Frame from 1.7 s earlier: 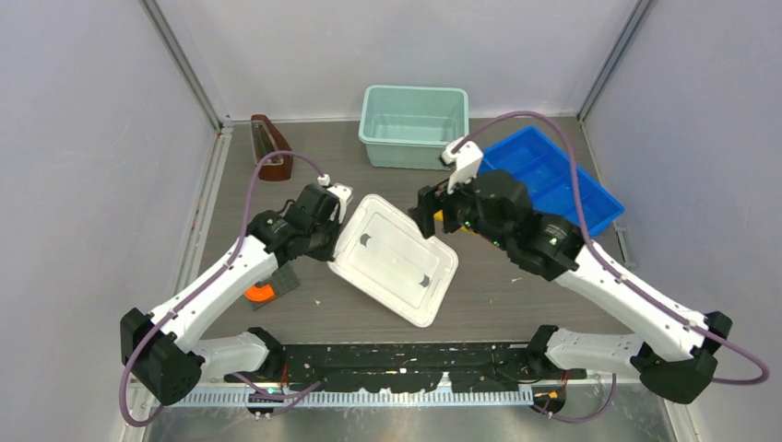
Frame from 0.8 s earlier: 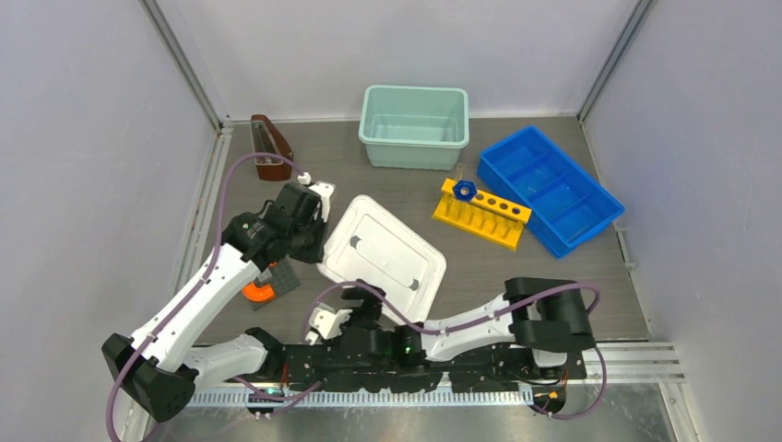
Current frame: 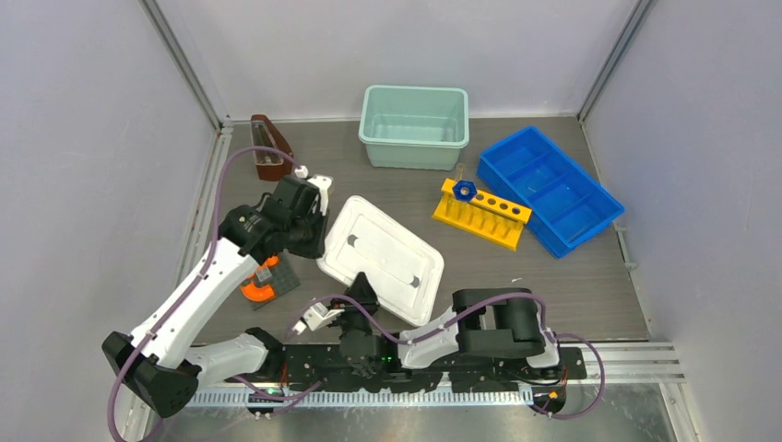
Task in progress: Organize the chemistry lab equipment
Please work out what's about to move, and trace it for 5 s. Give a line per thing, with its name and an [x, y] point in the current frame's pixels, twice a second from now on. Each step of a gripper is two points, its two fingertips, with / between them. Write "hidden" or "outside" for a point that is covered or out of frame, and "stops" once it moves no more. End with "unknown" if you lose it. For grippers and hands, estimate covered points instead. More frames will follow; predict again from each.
white plastic lid: [380, 260] [373, 249] [382, 245] [397, 266] [402, 283] [404, 277] [397, 239] [405, 154] [406, 103] [415, 94] [416, 99]
robot's left gripper: [320, 248]/[324, 249] [304, 196]/[326, 203] [304, 186]/[330, 207] [336, 211]/[349, 247] [353, 240]/[358, 264] [359, 261]/[359, 267] [367, 227]/[370, 231] [365, 138]/[368, 140] [363, 88]/[365, 85] [375, 82]/[376, 80] [378, 88]/[378, 85]
robot's right gripper: [355, 275]/[358, 272] [345, 271]/[349, 266] [371, 235]/[376, 230] [388, 261]/[391, 254] [397, 273]/[399, 266] [404, 263]/[409, 246] [450, 208]/[478, 180] [444, 211]/[471, 187] [431, 200]/[462, 179] [403, 187]/[438, 168] [390, 181]/[426, 163]

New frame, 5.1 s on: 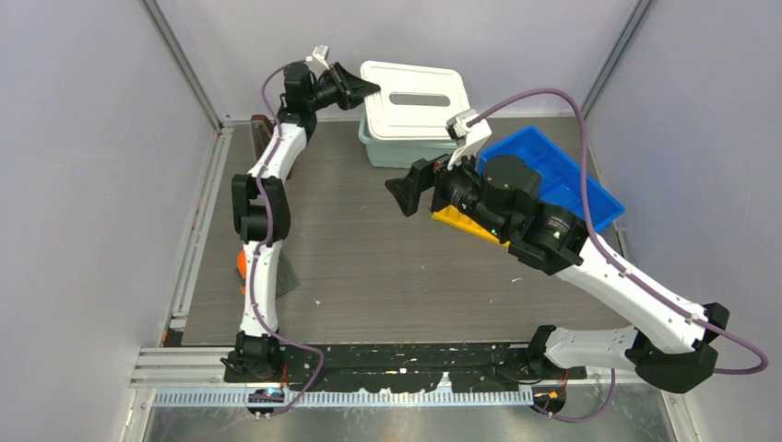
white plastic lid: [415, 100] [409, 110] [408, 111] [409, 111] [411, 110] [417, 105] [417, 109] [415, 113] stops
robot's left gripper: [377, 90]/[378, 87] [369, 102]/[370, 99] [363, 105]/[368, 97] [363, 106]/[370, 96] [366, 106]/[373, 98] [359, 107]/[369, 99] [348, 112]/[363, 106] [347, 122]/[362, 116] [345, 125]/[361, 119] [344, 127]/[362, 121] [338, 118]/[362, 113]
robot's right gripper: [388, 181]/[425, 163] [383, 167]/[421, 155] [415, 132]/[451, 134] [457, 116]/[485, 122] [454, 115]/[479, 119] [463, 116]/[473, 119] [462, 120]/[472, 123] [459, 124]/[470, 127] [456, 127]/[467, 130] [453, 126]/[473, 131] [450, 111]/[484, 117]

